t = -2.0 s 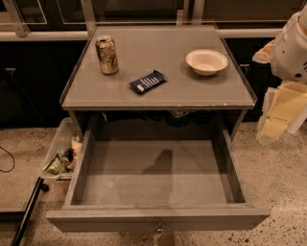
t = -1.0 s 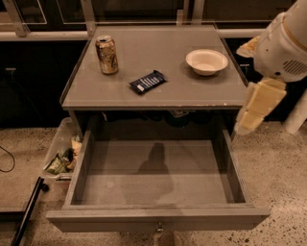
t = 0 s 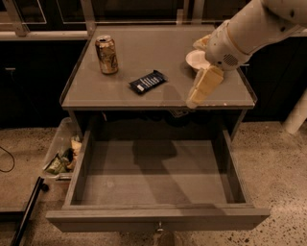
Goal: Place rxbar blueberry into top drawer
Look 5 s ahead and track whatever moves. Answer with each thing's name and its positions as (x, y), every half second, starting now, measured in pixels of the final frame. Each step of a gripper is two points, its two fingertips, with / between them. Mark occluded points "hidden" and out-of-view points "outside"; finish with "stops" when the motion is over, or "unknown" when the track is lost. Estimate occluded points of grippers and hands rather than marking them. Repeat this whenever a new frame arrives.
robot gripper: (190, 105)/(194, 46) (192, 106)/(194, 52) (193, 108)/(194, 55) (184, 102)/(190, 50) (175, 95)/(184, 49) (165, 88)/(176, 49) (155, 81)/(169, 49) (149, 84)/(166, 52) (144, 86)/(163, 55) (140, 89)/(161, 58) (140, 92)/(162, 61)

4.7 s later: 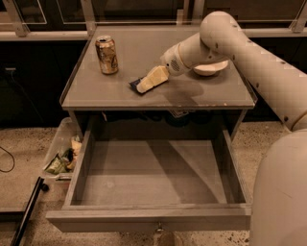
dark blue rxbar blueberry bar: (148, 82) (148, 82) (148, 82) (148, 82) (149, 81) (151, 80) (150, 79) (151, 80) (156, 86) (165, 94) (179, 109)
robot gripper: (139, 90)/(161, 59) (140, 93)/(162, 63) (142, 94)/(162, 65) (142, 93)/(162, 67) (143, 91)/(158, 70) (143, 88)/(155, 72) (144, 87)/(154, 73) (147, 86)/(154, 75) (158, 85)/(161, 78) (171, 85)/(172, 81) (186, 98)/(187, 93)

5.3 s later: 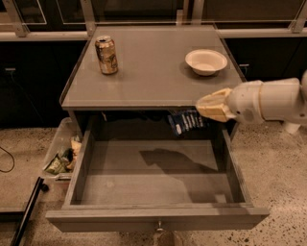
dark blue rxbar blueberry bar: (189, 121) (195, 130) (191, 138) (183, 160) (174, 164) (168, 164) (165, 167) (165, 167) (164, 167) (168, 168) (168, 168)
robot gripper: (197, 108)/(197, 103) (202, 117)/(203, 113) (197, 124)/(198, 121) (186, 148)/(188, 144) (177, 152)/(178, 148) (171, 153)/(172, 149) (169, 157)/(171, 153) (169, 157)/(170, 153) (168, 157)/(170, 152) (164, 169)/(180, 142) (168, 180)/(193, 133)

